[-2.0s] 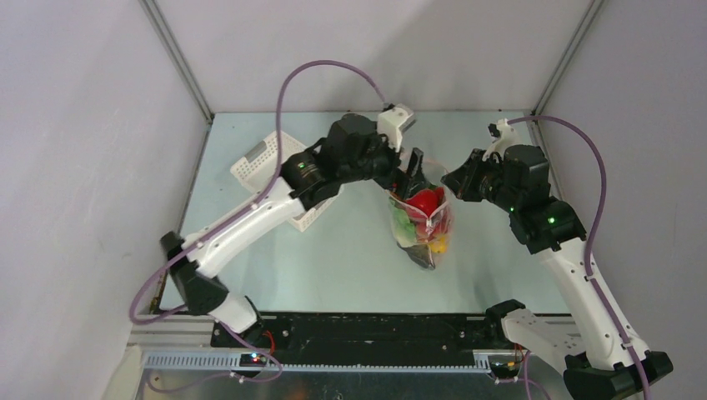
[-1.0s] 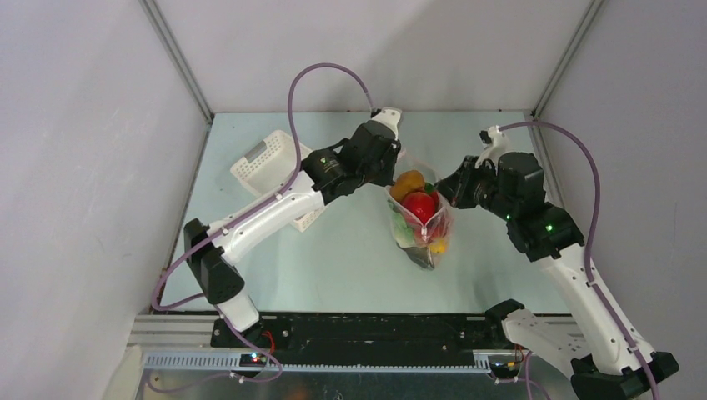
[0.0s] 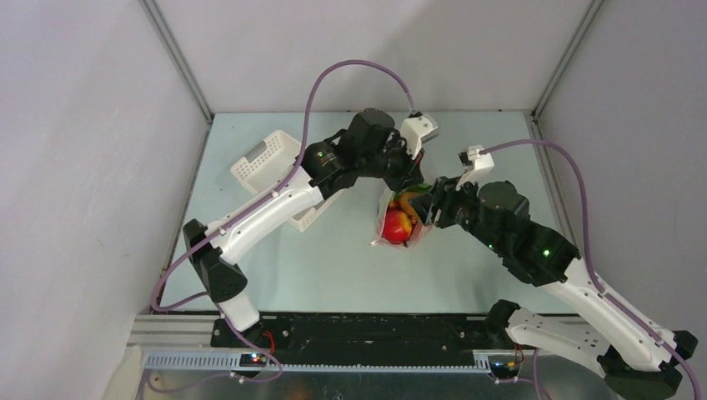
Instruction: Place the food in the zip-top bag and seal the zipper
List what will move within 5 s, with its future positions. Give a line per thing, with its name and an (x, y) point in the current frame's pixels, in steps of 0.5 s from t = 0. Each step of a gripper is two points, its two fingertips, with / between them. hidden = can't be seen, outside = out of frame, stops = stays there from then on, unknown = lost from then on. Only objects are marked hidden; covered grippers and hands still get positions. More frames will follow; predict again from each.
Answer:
robot's left gripper: (423, 179)/(423, 179) (422, 178)/(422, 178) (423, 187)/(423, 187) (423, 196)/(423, 196) (421, 197)/(421, 197) (398, 166)/(406, 196) (352, 195)/(365, 224) (356, 194)/(365, 216) (375, 183)/(373, 199) (373, 190)/(369, 207) (374, 193)/(371, 205)
robot's right gripper: (410, 198)/(426, 194) (443, 188)/(467, 179) (420, 210)/(433, 192) (416, 211)/(421, 196) (417, 201)/(417, 201) (420, 205)/(420, 205) (435, 190)/(435, 190) stops

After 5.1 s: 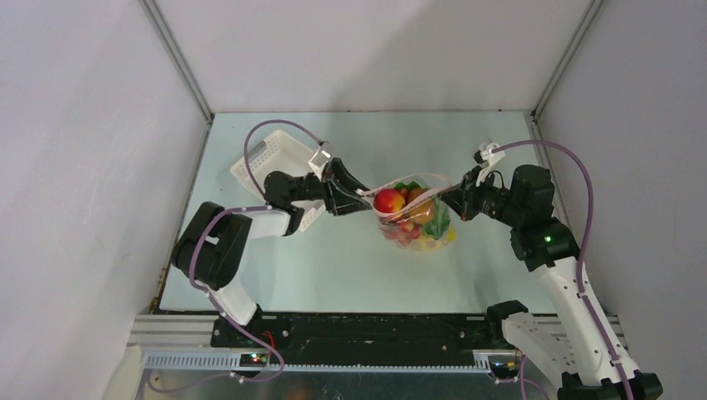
clear zip-top bag of toy food: (413, 212) (413, 212) (408, 212) (396, 216) (387, 226) (386, 232) stops
robot's left gripper: (374, 194)/(372, 204) (376, 198)/(376, 198) (373, 186)/(373, 186) (373, 203)/(373, 203) (366, 213)/(366, 213) (366, 220)/(366, 220) (366, 220)/(366, 220) (366, 220)/(366, 220) (362, 218)/(362, 218) (359, 212)/(359, 212) (357, 207)/(357, 207)
robot's right gripper: (439, 193)/(439, 193) (440, 192)/(440, 192) (449, 192)/(460, 188) (433, 208)/(449, 188) (386, 224)/(388, 190) (366, 226)/(363, 198) (358, 222)/(357, 210) (358, 218)/(357, 214) (355, 213)/(355, 210) (363, 205)/(363, 202) (369, 199)/(369, 196)

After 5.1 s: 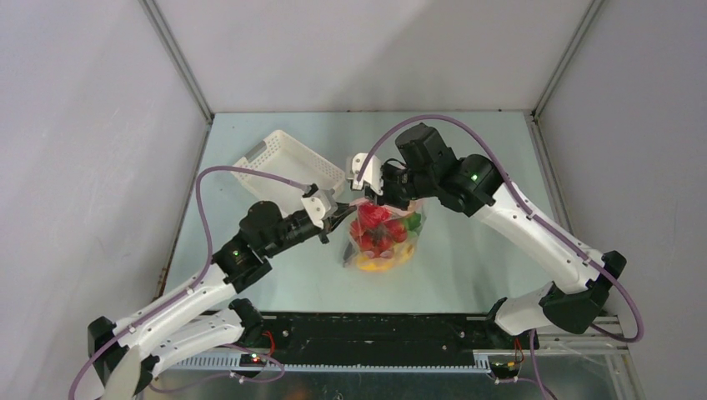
clear zip-top bag of toy food: (384, 231) (384, 230) (384, 230) (382, 232) (380, 233) (380, 232) (383, 226) (386, 222) (389, 220) (425, 186) (467, 160)
robot's left gripper: (356, 206)/(356, 206) (351, 197)/(363, 217) (363, 188)/(379, 221) (375, 207)/(375, 207) (372, 207)/(372, 207) (370, 205)/(370, 205) (368, 206)/(368, 206) (366, 206)/(366, 206) (364, 206)/(364, 206) (357, 172)/(378, 203) (329, 160)/(359, 185)
robot's right gripper: (372, 197)/(372, 195) (380, 193)/(381, 190) (370, 200)/(370, 197) (370, 204)/(369, 202) (374, 200)/(374, 197) (387, 191)/(387, 188) (409, 182)/(409, 179) (427, 171)/(428, 169) (438, 168)/(439, 166) (454, 135)/(455, 133) (493, 107)/(495, 105)

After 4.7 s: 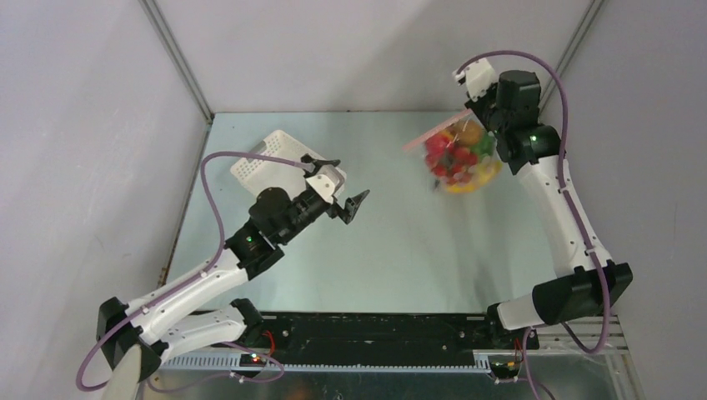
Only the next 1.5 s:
clear zip-top bag of toy food: (458, 154) (475, 166) (456, 180) (437, 195)
robot's left gripper: (341, 161)/(369, 189) (328, 165)/(358, 188) (308, 175)/(341, 191) (278, 179)/(313, 183)
robot's right gripper: (489, 103)/(491, 102) (456, 150)/(458, 149) (389, 225)/(391, 222) (386, 208)/(415, 190)

